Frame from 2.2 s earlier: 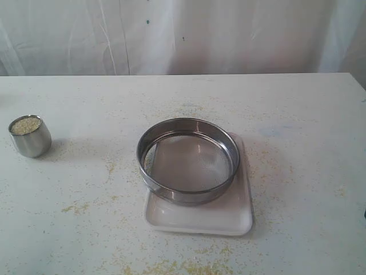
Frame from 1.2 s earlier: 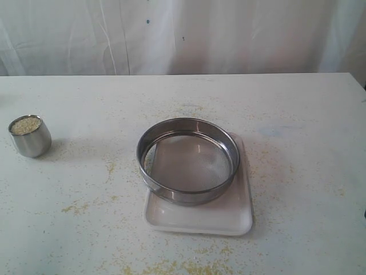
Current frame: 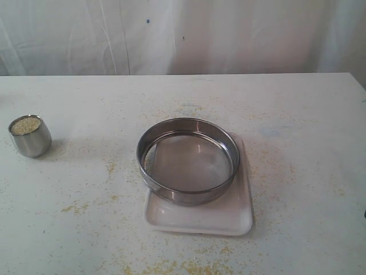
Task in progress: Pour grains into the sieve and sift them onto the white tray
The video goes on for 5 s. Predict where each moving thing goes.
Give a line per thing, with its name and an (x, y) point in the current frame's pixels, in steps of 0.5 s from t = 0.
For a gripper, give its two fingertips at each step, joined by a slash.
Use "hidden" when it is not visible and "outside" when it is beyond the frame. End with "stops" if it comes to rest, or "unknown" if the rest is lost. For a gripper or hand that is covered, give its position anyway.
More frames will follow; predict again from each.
robot's left gripper: outside outside outside/(14, 137) outside/(16, 151) outside/(44, 149) (3, 149)/(50, 140) (13, 141)/(57, 132) (9, 134)/(53, 125) (13, 133)/(57, 124) (15, 130)/(57, 121) (20, 130)/(56, 122)

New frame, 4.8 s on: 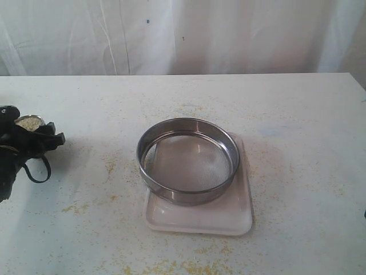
small steel cup: (32, 136) (40, 139) (72, 144) (97, 148) (92, 155) (100, 140) (144, 128) (166, 129) (172, 127) (164, 121) (162, 117)
yellow grains: (28, 126) (37, 129) (69, 133) (94, 138) (90, 145) (101, 130) (154, 123) (178, 132) (185, 144) (182, 157) (186, 167)
robot's left gripper: (18, 130)/(54, 122) (28, 133)/(64, 128) (65, 136)/(100, 134) (89, 140)/(123, 141) (84, 143)/(120, 147) (95, 128)/(131, 138) (145, 112)/(174, 138) (176, 113)/(192, 149) (190, 120)/(192, 159) (173, 112)/(167, 150) (172, 98)/(163, 136)

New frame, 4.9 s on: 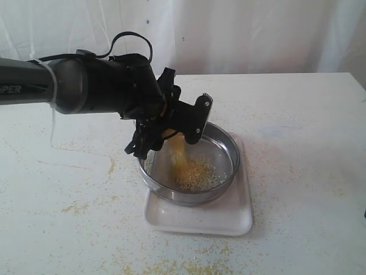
small steel cup: (161, 117) (164, 116) (167, 106) (170, 95) (173, 88) (174, 83) (180, 86) (180, 87) (184, 88) (126, 82) (80, 141)
yellow grains: (186, 166) (189, 171) (190, 171) (192, 171) (192, 171) (192, 170) hidden (192, 170) hidden (192, 170) (192, 170)
robot's left gripper: (170, 101)/(162, 139) (177, 104)/(161, 139) (194, 92)/(167, 122) (194, 85)/(162, 111) (195, 81)/(162, 106) (202, 75)/(166, 98) (207, 78)/(170, 101) (206, 78)/(170, 102) (211, 83)/(171, 101) (132, 26)/(153, 76) (62, 135)/(101, 153)

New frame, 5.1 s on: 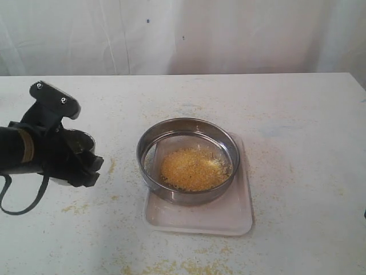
small steel cup: (73, 156) (73, 167) (79, 173) (80, 172) (75, 176) stops
robot's left gripper: (66, 143)/(103, 161) (69, 151)/(104, 167) (72, 159)/(107, 171) (74, 158)/(108, 169) (70, 160)/(107, 174) (62, 135)/(108, 153) (54, 141)/(76, 148) (47, 142)/(50, 142) outside outside outside

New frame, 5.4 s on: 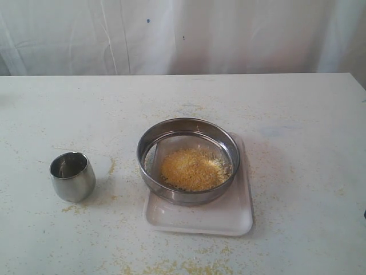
robot's right gripper: outside outside outside outside outside outside outside (217, 72)/(217, 72) (206, 78)/(206, 78) (210, 94)/(210, 94) (309, 107)/(309, 107)

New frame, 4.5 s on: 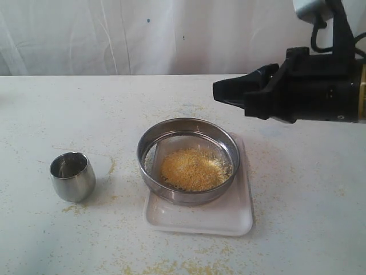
round steel sieve: (188, 161) (188, 161) (188, 161) (188, 161) (188, 161) (188, 161) (186, 162) (189, 162) (209, 150) (206, 145) (205, 137)
white rectangular tray: (199, 184) (199, 184) (199, 184) (199, 184) (199, 184) (199, 184) (198, 186) (203, 186) (210, 183) stops
yellow grains: (192, 170) (192, 170) (192, 170) (192, 170) (192, 170) (192, 170) (192, 171) (196, 170) (210, 162) (209, 160) (205, 160)
robot's right gripper: (210, 94)/(210, 94) (309, 107)/(309, 107) (242, 145)/(265, 134) (216, 130)/(235, 121) (214, 145)/(232, 136) (213, 149)/(229, 141) (217, 151)/(222, 149) (218, 147)/(221, 145) (238, 131)/(240, 130) (233, 130)/(234, 130) (227, 131)/(229, 131)

